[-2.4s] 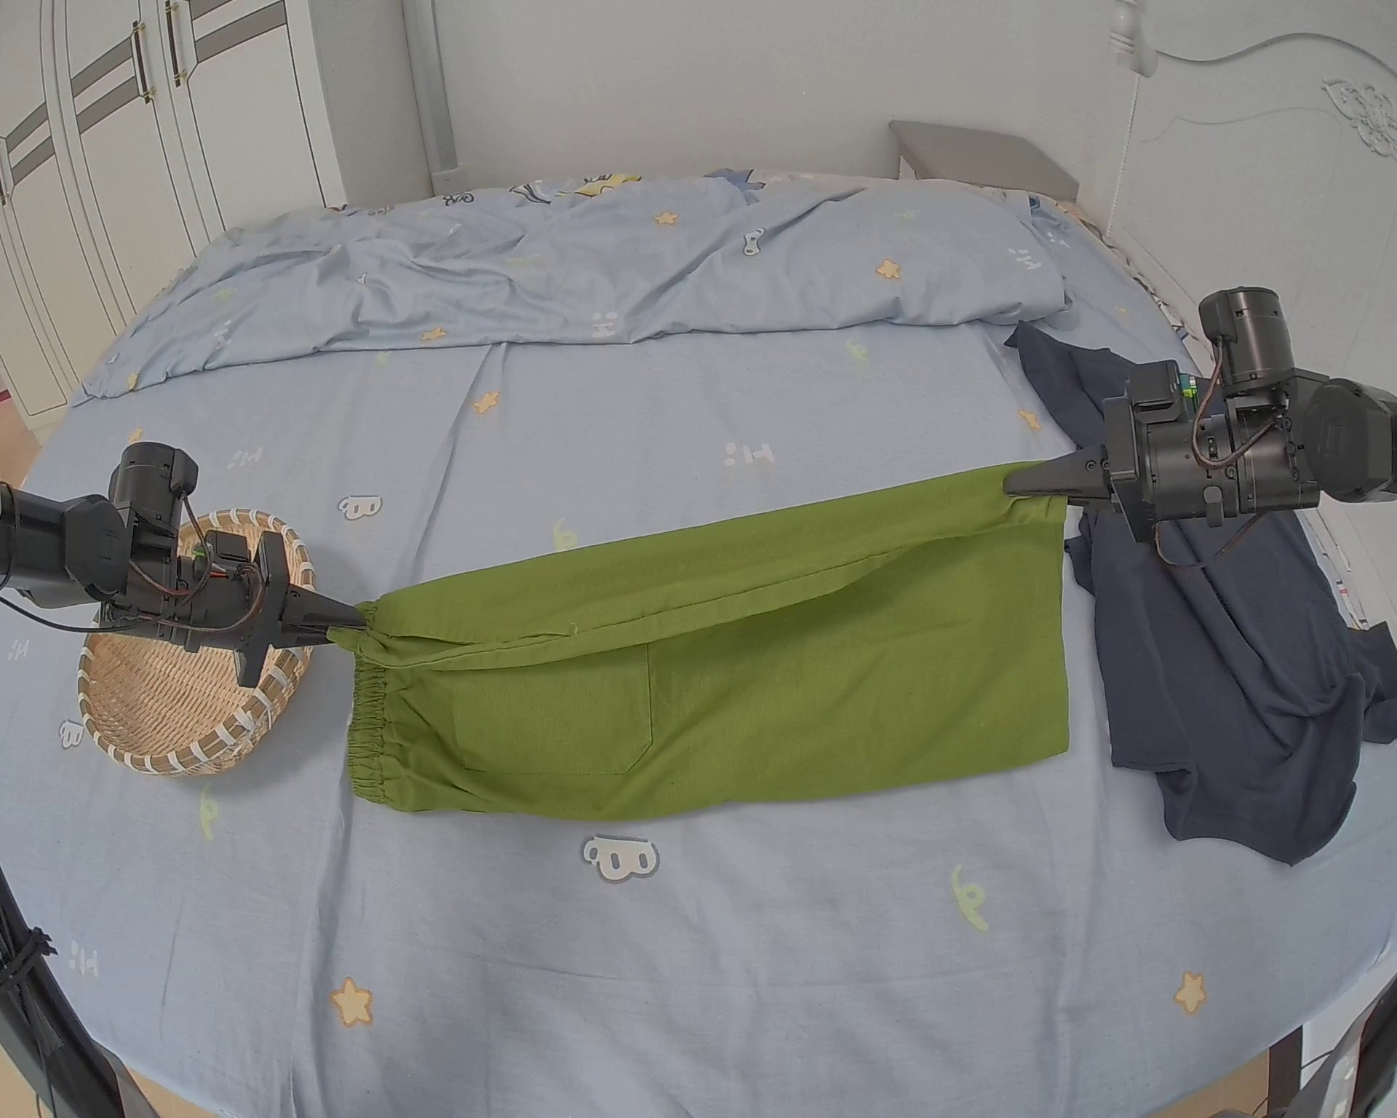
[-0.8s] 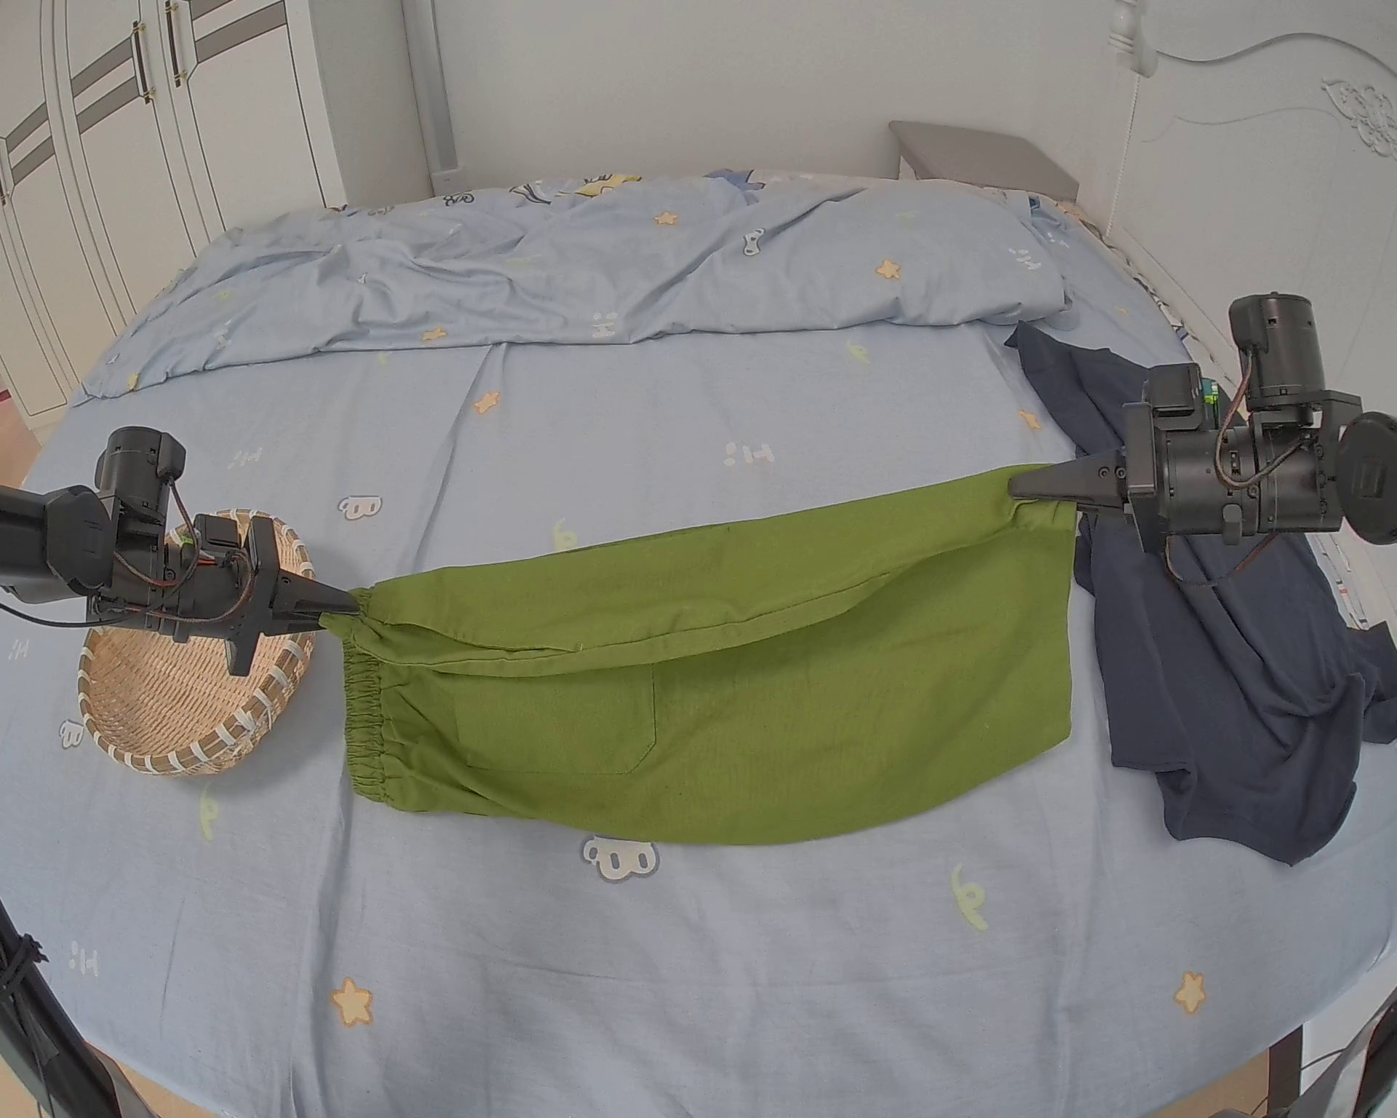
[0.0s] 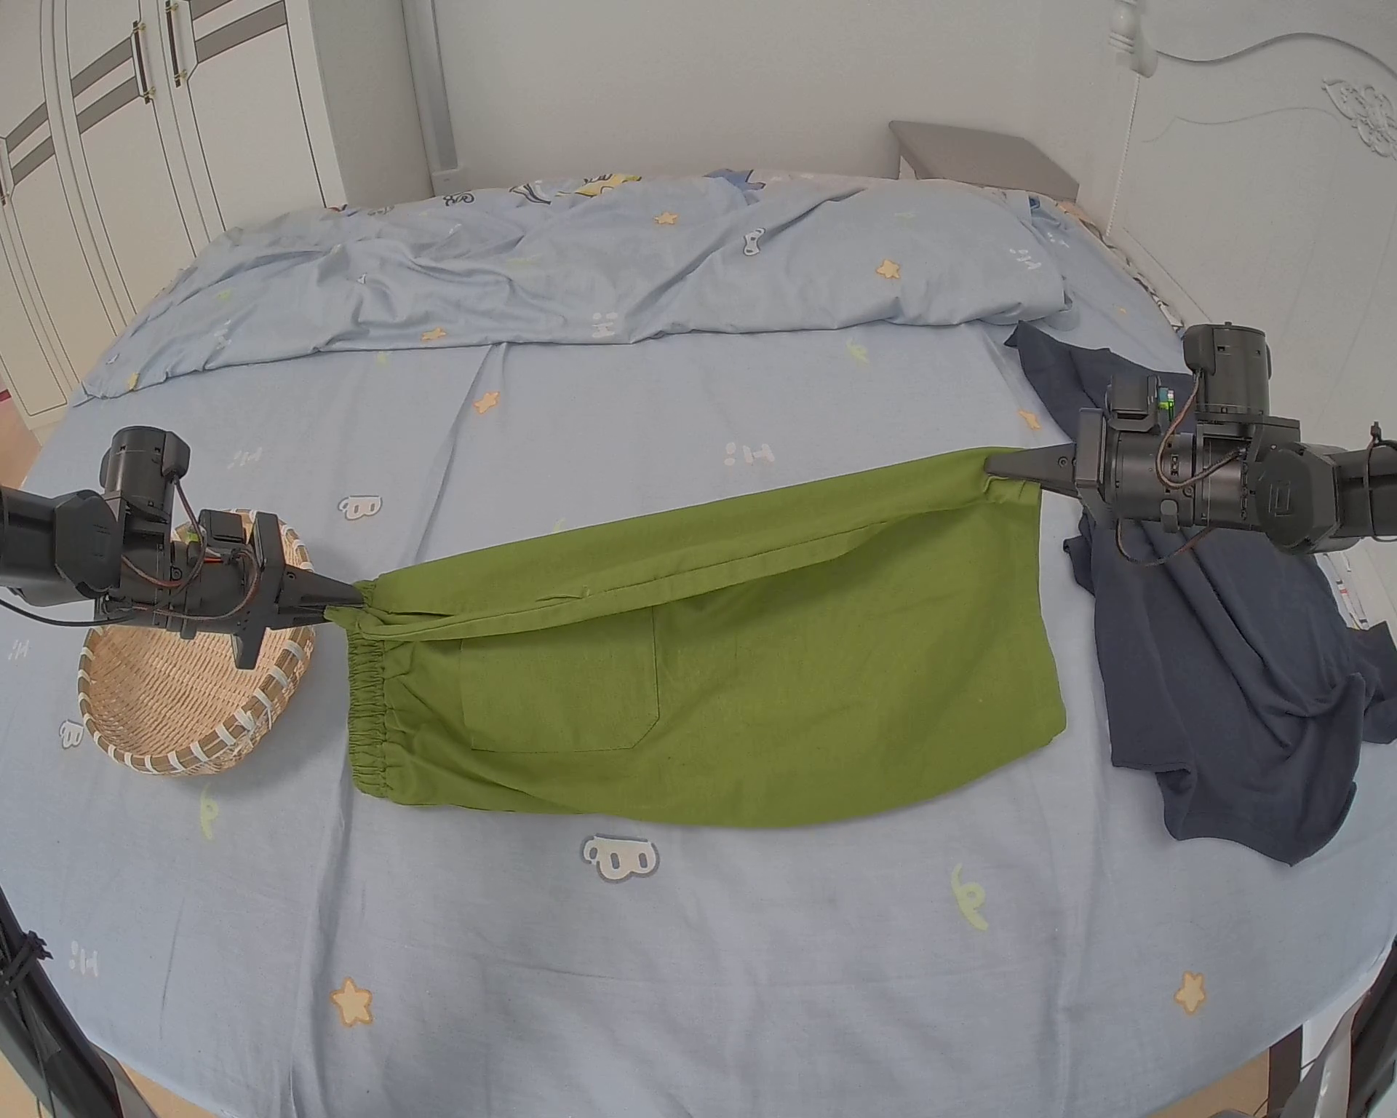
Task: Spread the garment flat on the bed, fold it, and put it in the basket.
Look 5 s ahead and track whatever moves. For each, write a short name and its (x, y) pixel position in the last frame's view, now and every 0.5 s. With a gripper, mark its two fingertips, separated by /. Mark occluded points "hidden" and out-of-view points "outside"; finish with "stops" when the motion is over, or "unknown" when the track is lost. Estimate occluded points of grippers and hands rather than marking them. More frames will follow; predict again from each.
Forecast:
robot's left gripper: (347, 601)/(351, 593) (354, 610)/(357, 603) (356, 632)/(375, 591) (384, 631)/(421, 545) (421, 563)/(453, 476) (415, 564)/(448, 472) (377, 662)/(419, 590) (363, 701)/(407, 640) (373, 712)/(420, 658) (401, 706)/(444, 646) (422, 676)/(427, 665)
robot's right gripper: (986, 469)/(990, 472) (967, 477)/(971, 480) (937, 492)/(966, 515) (928, 502)/(971, 536) (943, 535)/(987, 570) (982, 555)/(1021, 586) (1021, 544)/(1055, 575) (1036, 556)/(1068, 586) (1031, 565)/(1063, 593) (1019, 576)/(1053, 603) (1008, 586)/(1045, 615)

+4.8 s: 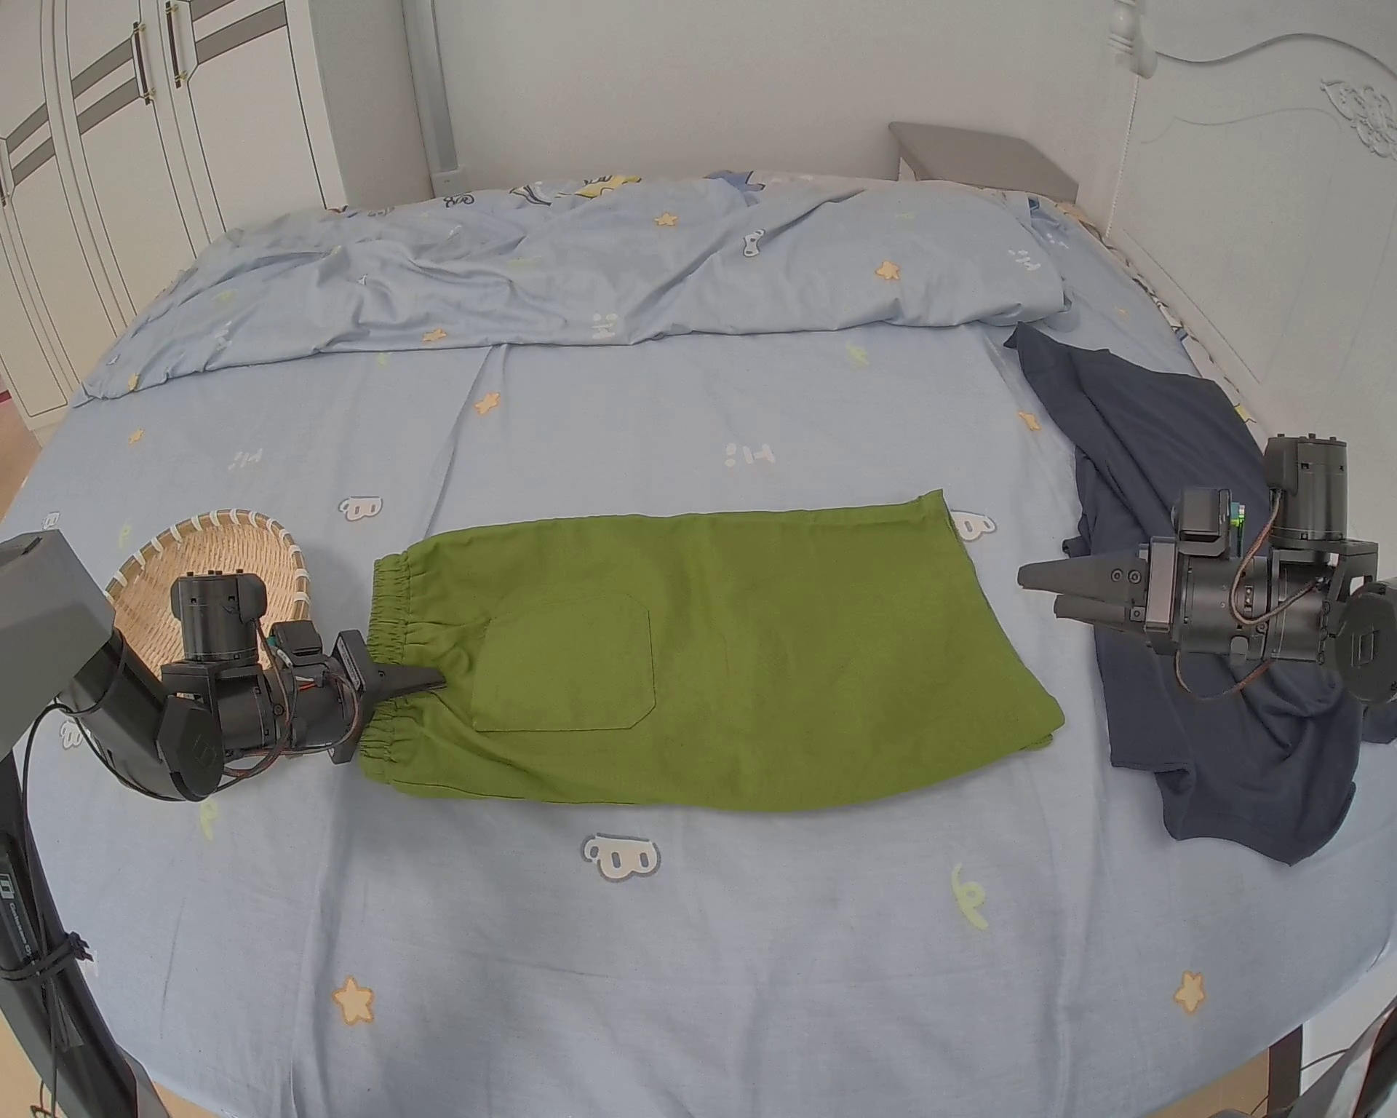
green shorts: (703, 655) (698, 654) (694, 652) (690, 651) (690, 651) (693, 708) (692, 796) (689, 904) (661, 942) (598, 926) (570, 913)
robot's left gripper: (424, 686)/(432, 671) (411, 662)/(417, 650) (405, 648)/(411, 637) (409, 650)/(415, 638) (408, 650)/(413, 638) (395, 675)/(400, 663) (370, 828)/(377, 818) (353, 945)/(361, 939) (333, 930)/(341, 925) (252, 881)/(260, 877) (234, 815)/(245, 816)
robot's right gripper: (1015, 580)/(1049, 608) (998, 615)/(1038, 646) (975, 679)/(1018, 709) (937, 706)/(982, 733) (971, 716)/(975, 719) (1003, 724)/(1006, 727) (1037, 933)/(1040, 933) (1050, 1026)/(1054, 1023) (1050, 984)/(1078, 973) (1098, 783)/(1120, 788) (1117, 724)/(1135, 733)

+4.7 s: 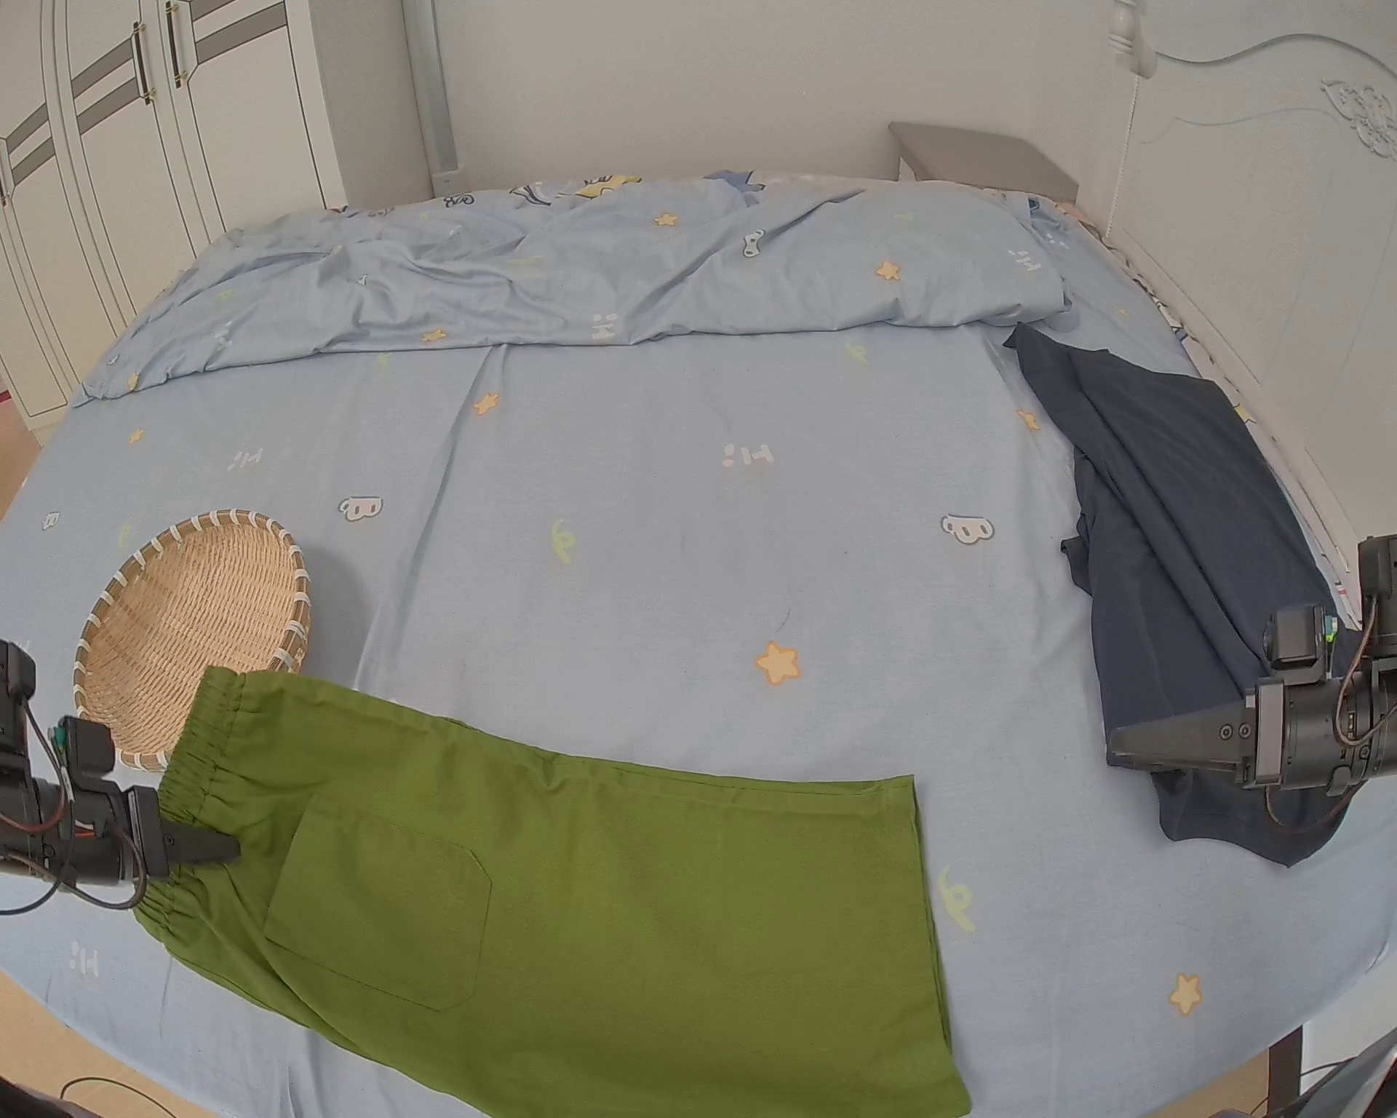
green shorts: (567, 917) (584, 904) (637, 903) (697, 928) (725, 943) (727, 945) (727, 945) (727, 945) (727, 945) (747, 941) (681, 914)
robot's left gripper: (220, 840)/(229, 838) (270, 814)/(284, 816) (456, 802)/(477, 807) (675, 853)/(702, 856) (754, 896)/(798, 898) (741, 876)/(899, 850) (529, 886)/(632, 846) (472, 915)/(541, 890) (588, 949)/(664, 934) (655, 957)/(673, 950) (601, 916)/(611, 912)
robot's right gripper: (1109, 745)/(1129, 752) (1120, 724)/(1137, 732) (1123, 728)/(1139, 735) (1122, 733)/(1138, 738) (1118, 740)/(1136, 744) (1110, 752)/(1128, 754) (1019, 879)/(1048, 848) (1008, 911)/(1037, 871) (1023, 886)/(1048, 853) (1032, 871)/(1056, 844) (1082, 687)/(1101, 700)

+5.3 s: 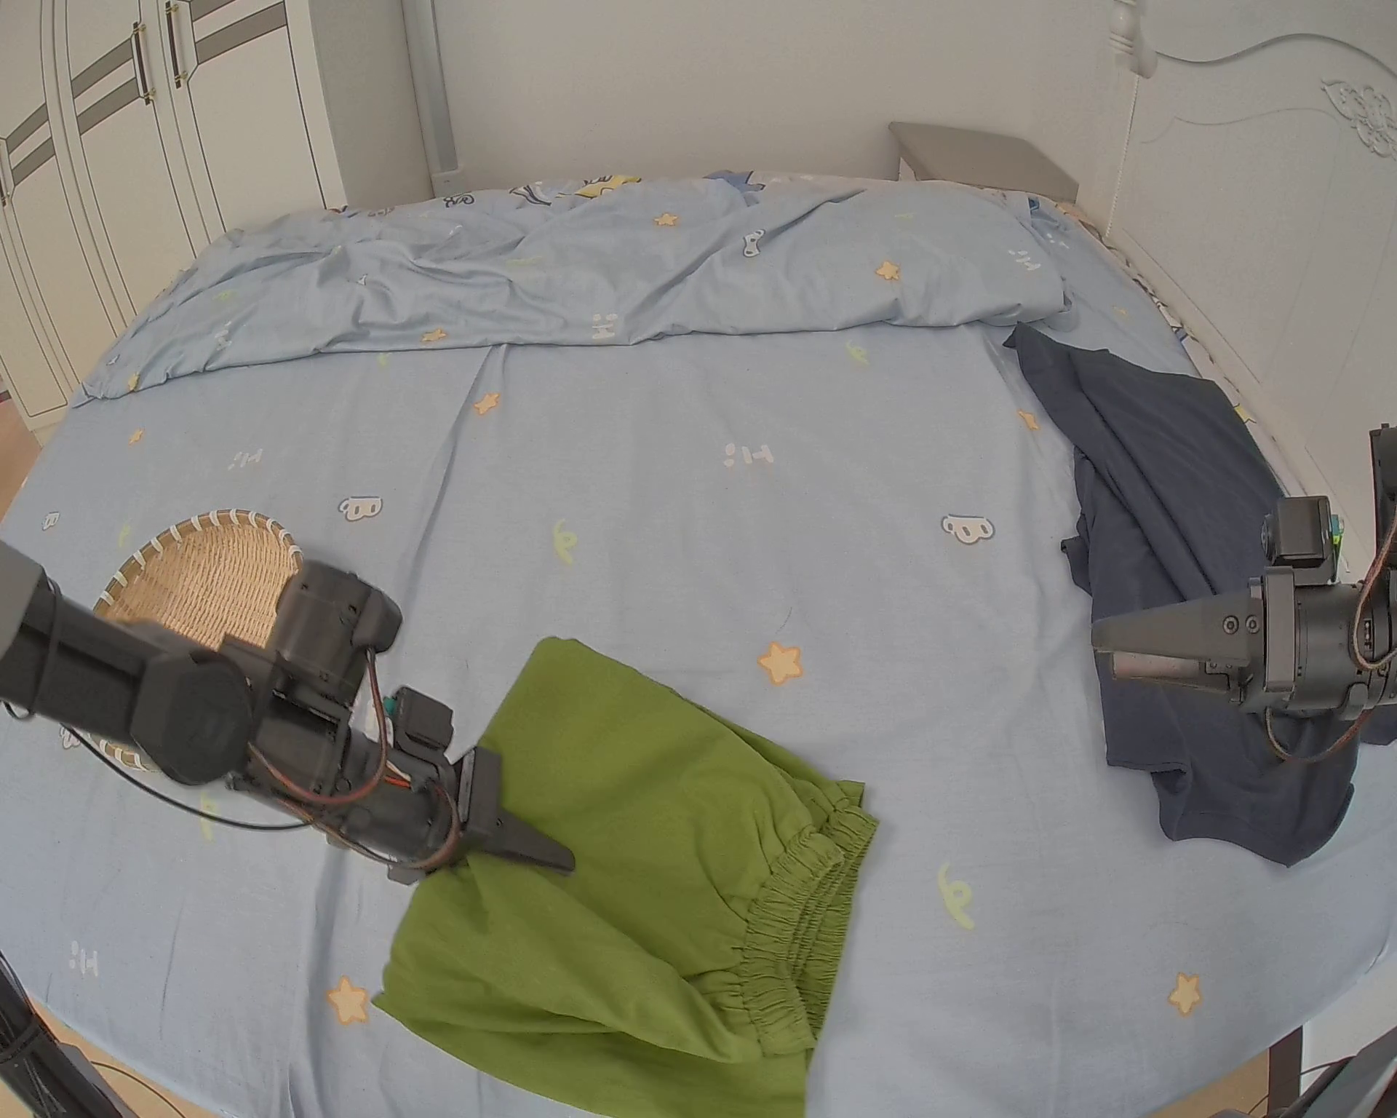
green shorts: (626, 889) (544, 786) (563, 797) (565, 790) (567, 784) (504, 651) (426, 550) (401, 593) (376, 636) stops
robot's left gripper: (553, 856)/(564, 851) (494, 720)/(504, 713) (520, 745)/(532, 740) (531, 762)/(543, 758) (549, 743)/(561, 743) (494, 595)/(506, 598) (394, 451)/(406, 451) (329, 465)/(339, 462) (304, 641)/(313, 638) (295, 679)/(330, 666) (204, 601)/(285, 568)

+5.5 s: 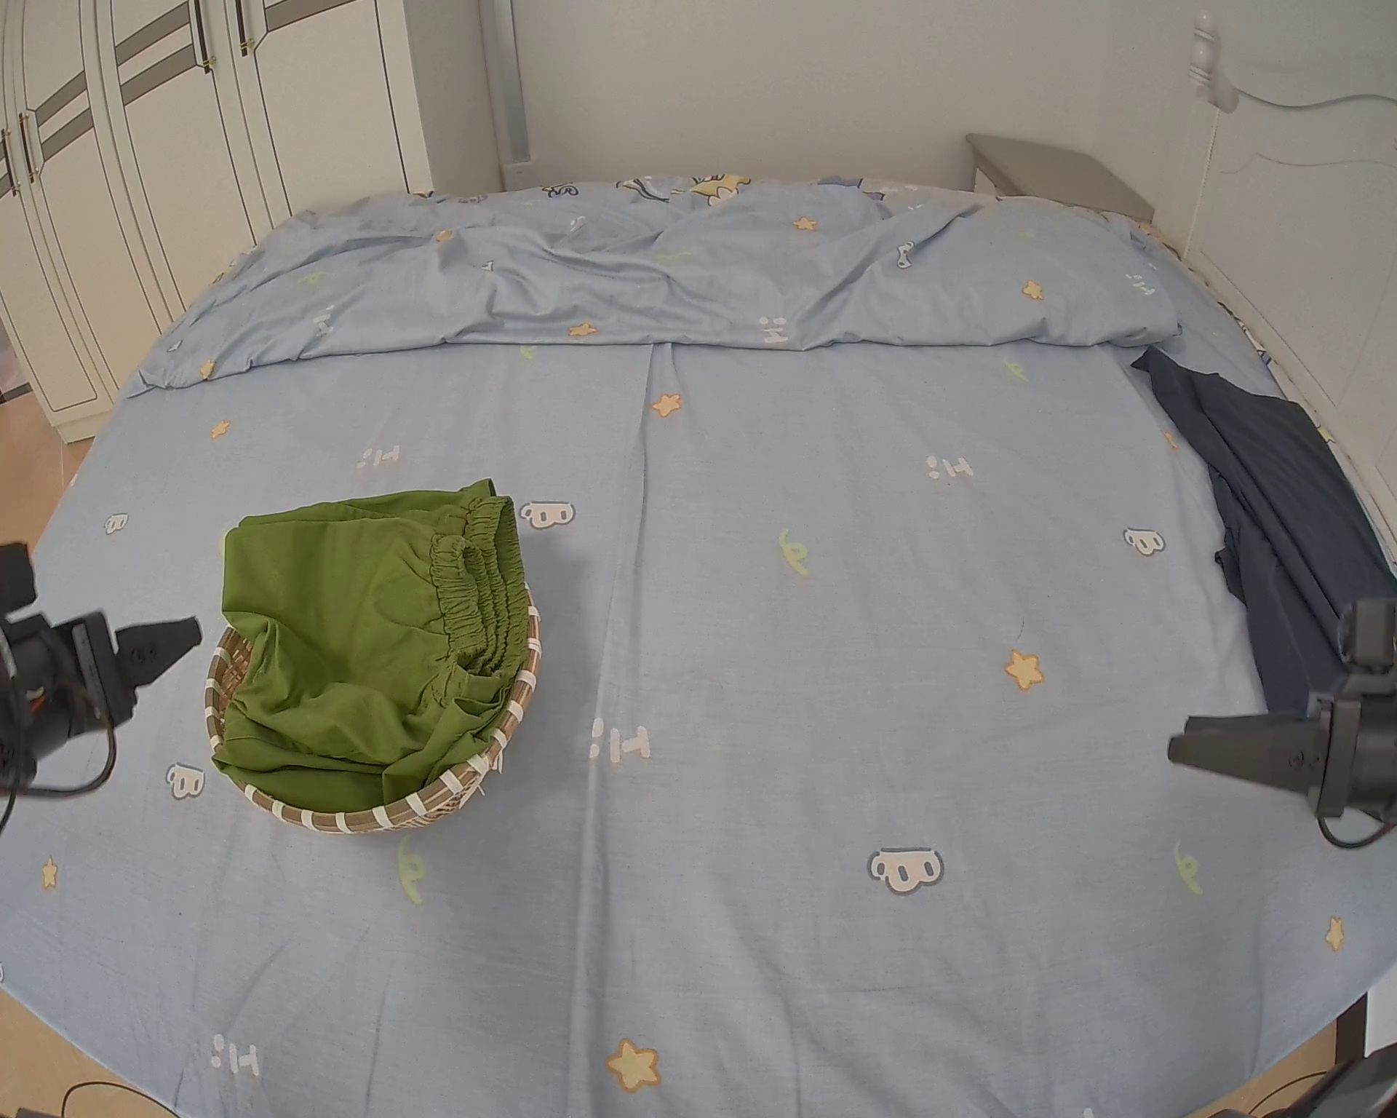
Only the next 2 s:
robot's left gripper: (96, 643)/(189, 618) (24, 822)/(97, 829) (81, 937)/(163, 989) stops
robot's right gripper: (1165, 748)/(1179, 729) (1244, 978)/(1269, 881) outside/(1244, 1019) (1287, 973)/(1348, 899) (1315, 934)/(1388, 884)

